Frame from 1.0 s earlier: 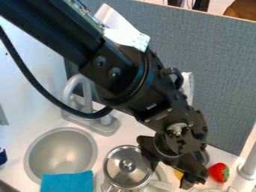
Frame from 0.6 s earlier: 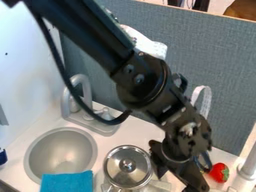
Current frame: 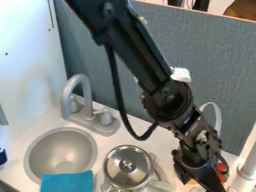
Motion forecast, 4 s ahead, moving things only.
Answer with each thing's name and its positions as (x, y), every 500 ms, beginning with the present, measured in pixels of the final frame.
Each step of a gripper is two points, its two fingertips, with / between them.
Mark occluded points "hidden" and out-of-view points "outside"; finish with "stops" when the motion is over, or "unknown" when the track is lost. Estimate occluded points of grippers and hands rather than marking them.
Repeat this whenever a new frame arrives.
yellow corn can: (191, 164) (191, 164) (191, 164) (191, 164) (187, 160) (181, 154) (170, 148) (168, 147) (156, 141)
red toy strawberry: (218, 173) hidden hidden (218, 173) (218, 173) (217, 172) (215, 168) (213, 167) (214, 166)
black robot gripper: (184, 184)/(211, 190) (196, 186)/(222, 190) (203, 181)/(229, 190) (210, 177)/(235, 190) (207, 171)/(232, 186) (200, 165)/(224, 179) (188, 161)/(212, 174) (187, 157)/(210, 169) (172, 154)/(194, 165)

